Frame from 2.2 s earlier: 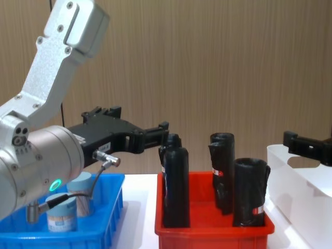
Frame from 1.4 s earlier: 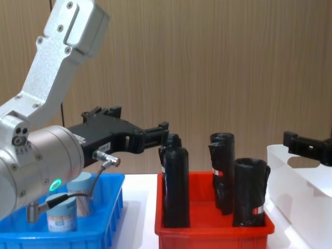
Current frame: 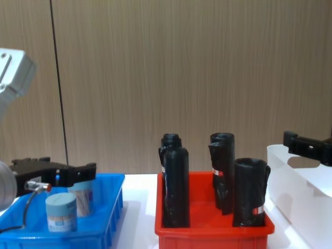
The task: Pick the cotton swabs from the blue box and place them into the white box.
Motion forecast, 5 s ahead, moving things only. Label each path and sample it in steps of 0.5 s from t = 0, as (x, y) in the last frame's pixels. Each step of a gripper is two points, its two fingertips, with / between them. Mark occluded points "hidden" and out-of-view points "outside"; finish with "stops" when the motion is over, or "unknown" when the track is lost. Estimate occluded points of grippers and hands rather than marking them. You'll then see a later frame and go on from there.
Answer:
cotton swab jar with blue lid: (62, 216) (62, 216) (62, 216) (62, 216) (63, 216) (65, 212) (76, 192) (96, 167) (123, 153) (150, 143) (173, 145)
left gripper: (46, 161)/(92, 168) (34, 178)/(80, 184) (30, 191)/(75, 196) (40, 196)/(81, 200) (50, 199)/(84, 202) (57, 195)/(84, 198) (67, 173)/(93, 176) (86, 146)/(114, 151) (111, 132)/(140, 136) (137, 120)/(165, 125) (158, 121)/(187, 123)

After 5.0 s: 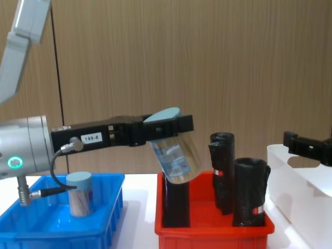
cotton swab jar with blue lid: (173, 145) (182, 147) stops
left gripper: (158, 121)/(187, 123) (166, 122)/(195, 125) (167, 123)/(196, 125) (169, 123)/(197, 125) stops
right gripper: (288, 139)/(331, 130) (288, 139)/(331, 130) (276, 145)/(319, 134) (262, 152)/(303, 138) (243, 161)/(277, 142) (220, 164)/(251, 143) (203, 170)/(231, 146) (186, 174)/(215, 149) (172, 178)/(200, 152) (170, 177)/(192, 155) (171, 175)/(189, 157)

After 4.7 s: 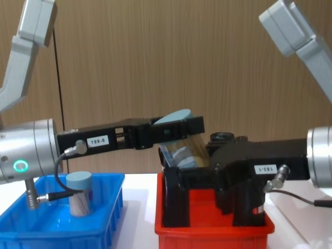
cotton swab jar with blue lid: (183, 148) (183, 148) (193, 142) (243, 130) (310, 116) (326, 129) hidden hidden hidden hidden hidden
left gripper: (169, 123)/(197, 125) (171, 122)/(198, 126) (176, 120)/(199, 126) (176, 120)/(199, 126) (176, 120)/(199, 126) (176, 120)/(199, 126) (176, 120)/(199, 126) (176, 121)/(199, 127) (174, 125)/(201, 133) (172, 130)/(202, 140) (163, 133)/(198, 146)
right gripper: (171, 176)/(189, 157) (171, 174)/(189, 156) (180, 169)/(199, 151) (230, 153)/(248, 137) (294, 135)/(314, 124) (321, 139)/(327, 129) outside outside outside (317, 164)/(331, 155) (302, 158)/(331, 148)

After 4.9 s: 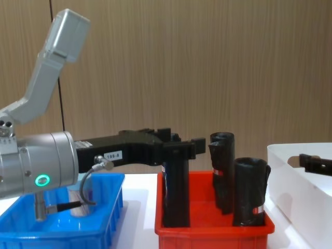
left gripper: (165, 134)/(200, 146) (154, 132)/(193, 145) (142, 127)/(184, 142) (128, 118)/(173, 134) (118, 112)/(166, 127) stops
right gripper: (303, 160)/(331, 150) (294, 148)/(331, 139) (288, 139)/(331, 131) (288, 139)/(331, 130) (288, 139)/(331, 131) (284, 142)/(329, 133) (272, 155)/(314, 144) (256, 166)/(295, 155) (242, 177)/(277, 164) (236, 184)/(268, 171) (239, 180)/(265, 170)

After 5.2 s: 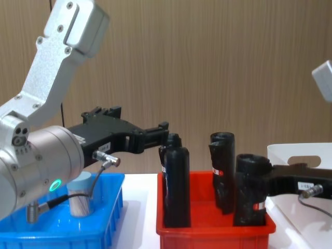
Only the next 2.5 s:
black garbage bag roll: (251, 200) (254, 164) (281, 115) (309, 114) (321, 135) (330, 172)
right gripper: (240, 179)/(264, 170) (255, 141)/(271, 132) (282, 92)/(297, 84) (309, 94)/(327, 87) (319, 115)/(331, 108) (316, 132)/(331, 126)

